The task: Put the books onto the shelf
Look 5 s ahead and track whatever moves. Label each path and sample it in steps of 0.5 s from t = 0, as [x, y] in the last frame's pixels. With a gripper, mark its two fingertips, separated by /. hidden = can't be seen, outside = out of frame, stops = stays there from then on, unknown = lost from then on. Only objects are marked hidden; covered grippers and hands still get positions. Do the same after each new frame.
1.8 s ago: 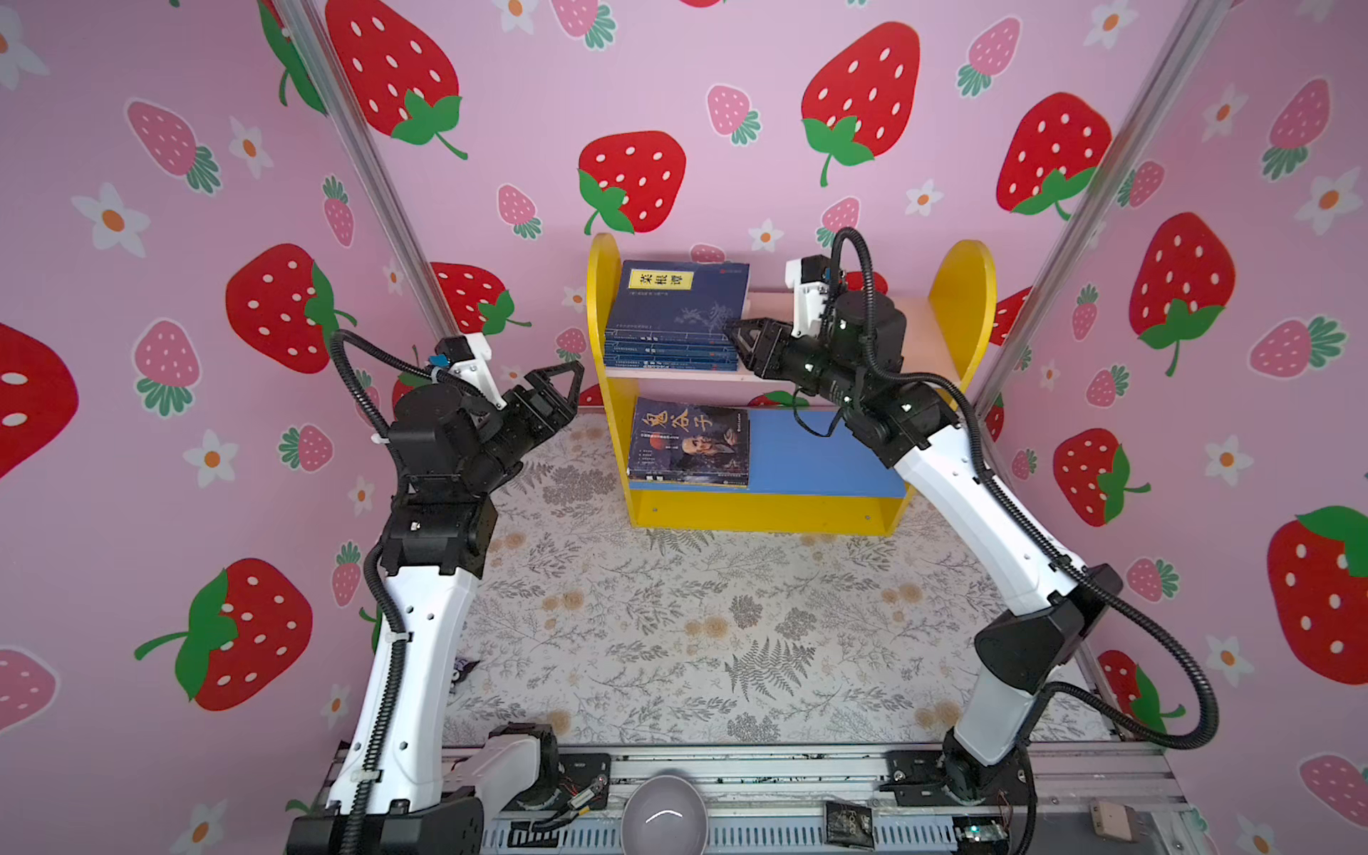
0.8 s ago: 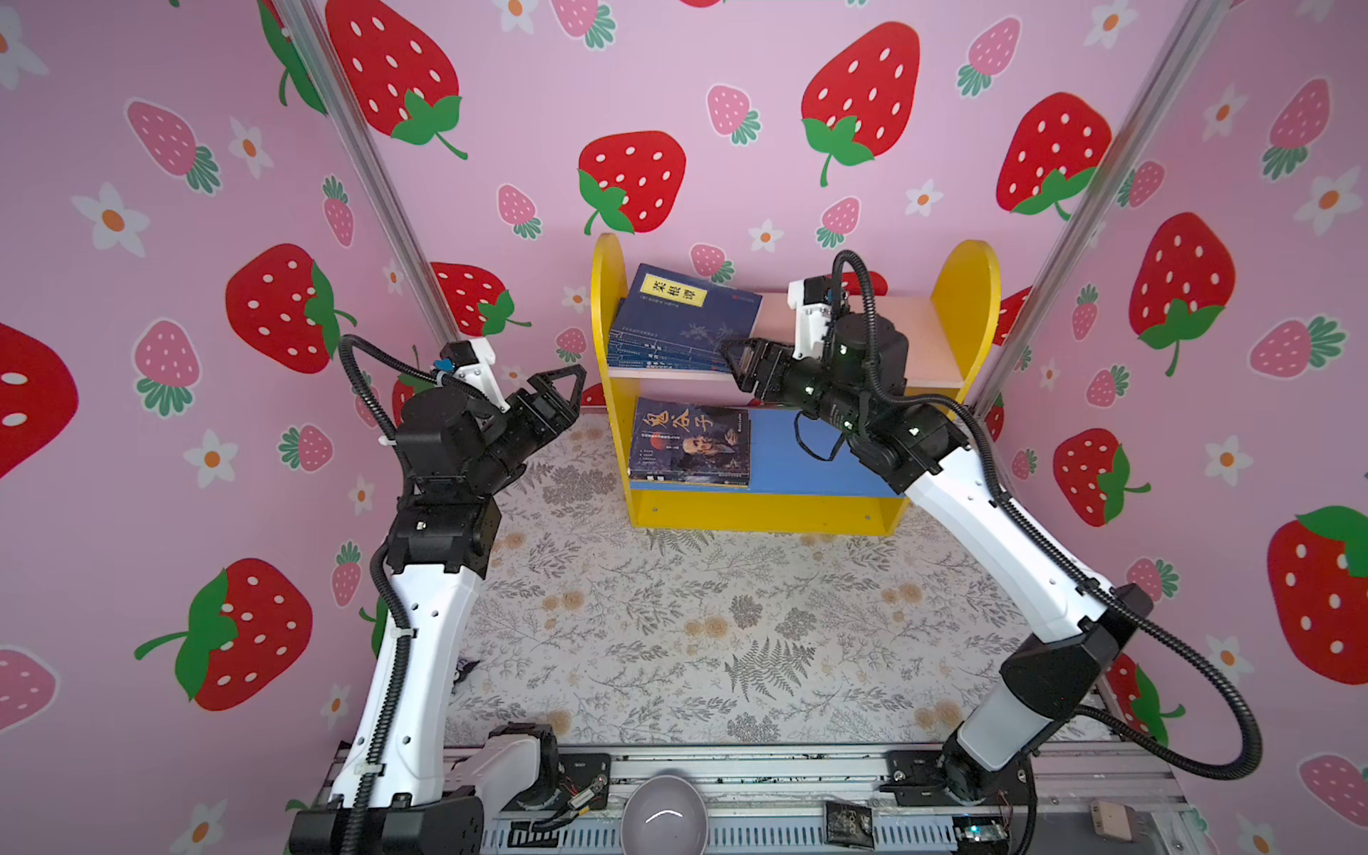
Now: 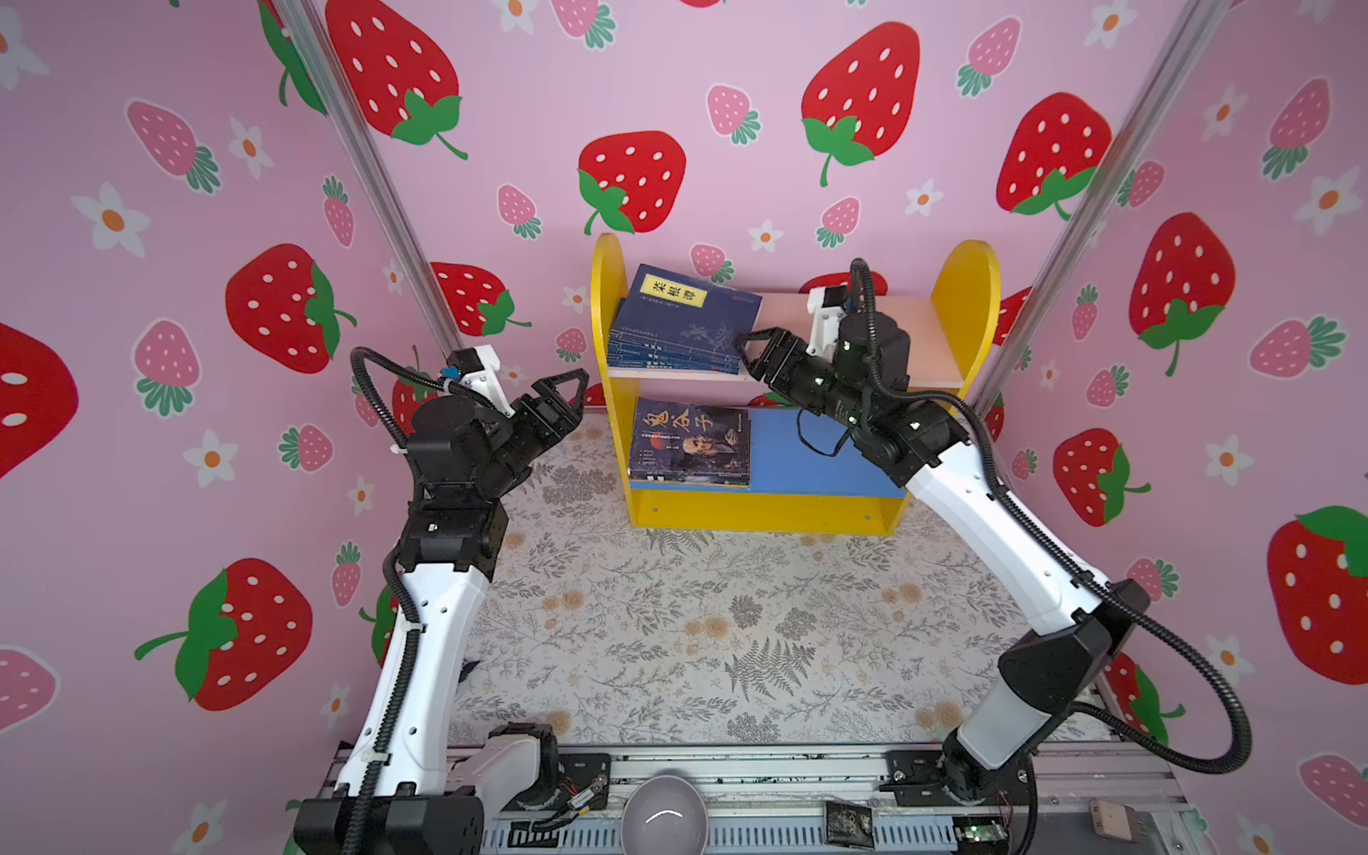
robot's right gripper: [736, 339]/[758, 356] [731, 333]/[751, 352] [736, 337]/[743, 344] [735, 333]/[740, 337] [755, 323]/[760, 326] [756, 316]/[759, 320] [749, 321]/[752, 325] [744, 318]/[746, 322] [739, 316]/[742, 320] [737, 316]/[741, 322] [733, 307]/[749, 320]

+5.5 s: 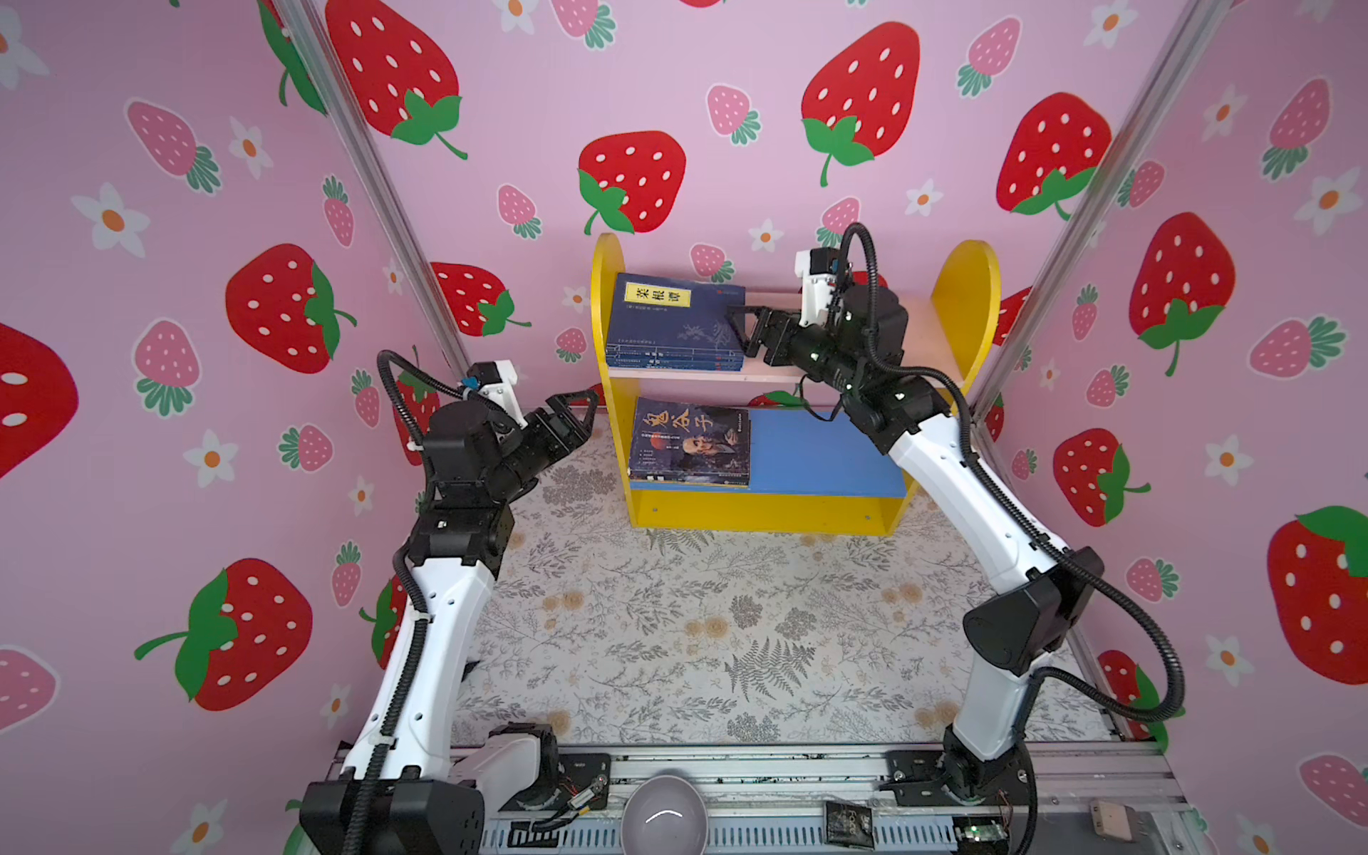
robot's left gripper: [568, 413]/[596, 395] [583, 387]/[615, 389] [593, 379]/[619, 380] [598, 367]/[620, 369] [601, 364]/[617, 364] stops
robot's right gripper: [729, 310]/[764, 313] [738, 357]/[771, 337] [725, 366]/[756, 341] [715, 371]/[743, 346] [715, 363]/[740, 342] [718, 359]/[739, 343] [721, 356]/[738, 344] [719, 358]/[738, 345] [707, 371]/[745, 346] [713, 380]/[750, 358] [708, 372]/[738, 354]

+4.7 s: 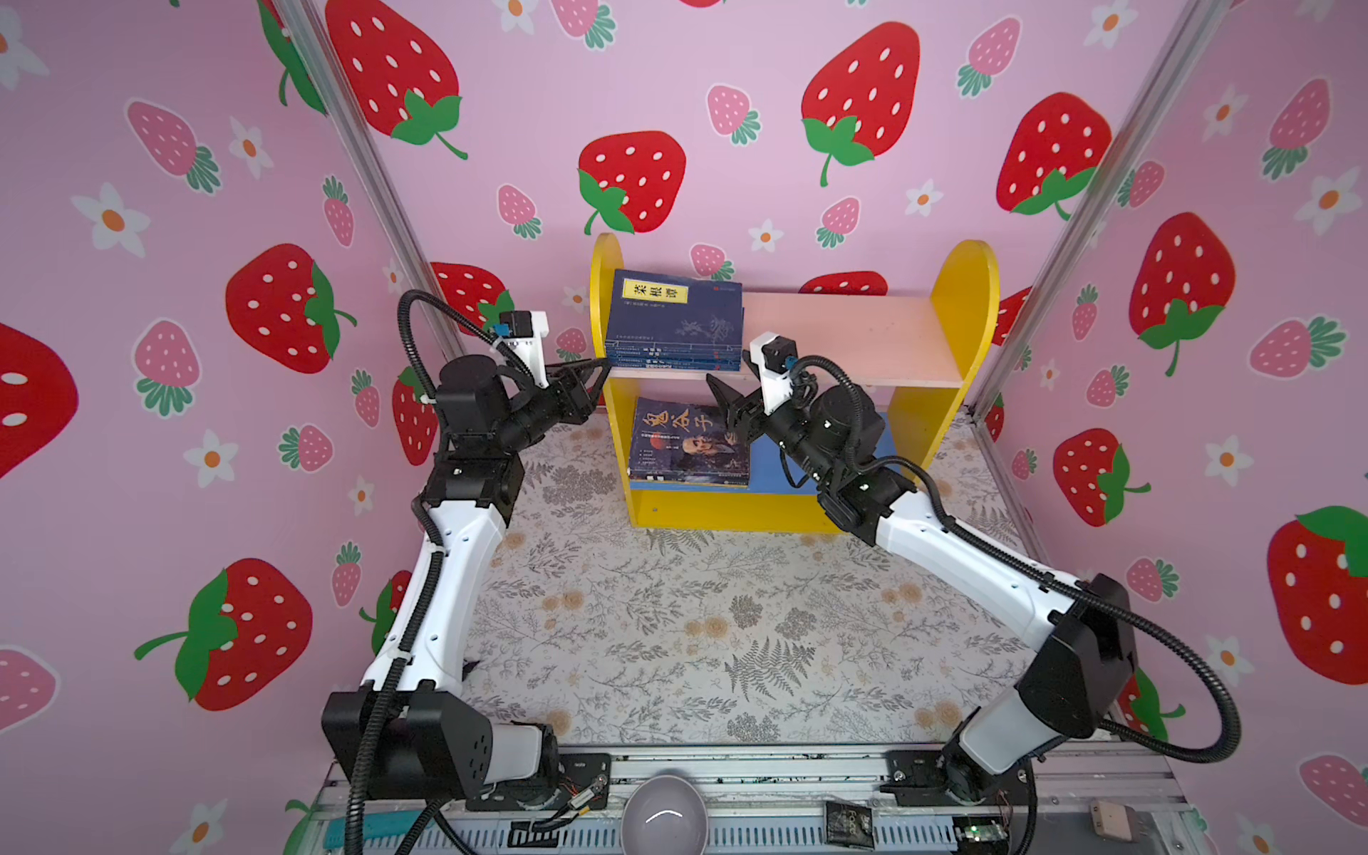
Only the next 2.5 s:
robot's left gripper: [595, 363]/[610, 363] [591, 364]/[607, 364] [542, 406]/[580, 392] [504, 544]/[557, 517] [524, 557]/[575, 544] [530, 531]/[580, 520]
robot's right gripper: [710, 375]/[742, 355] [710, 371]/[738, 354] [753, 406]/[806, 384] [899, 497]/[962, 506] [923, 531]/[980, 545] [914, 523]/[969, 532]

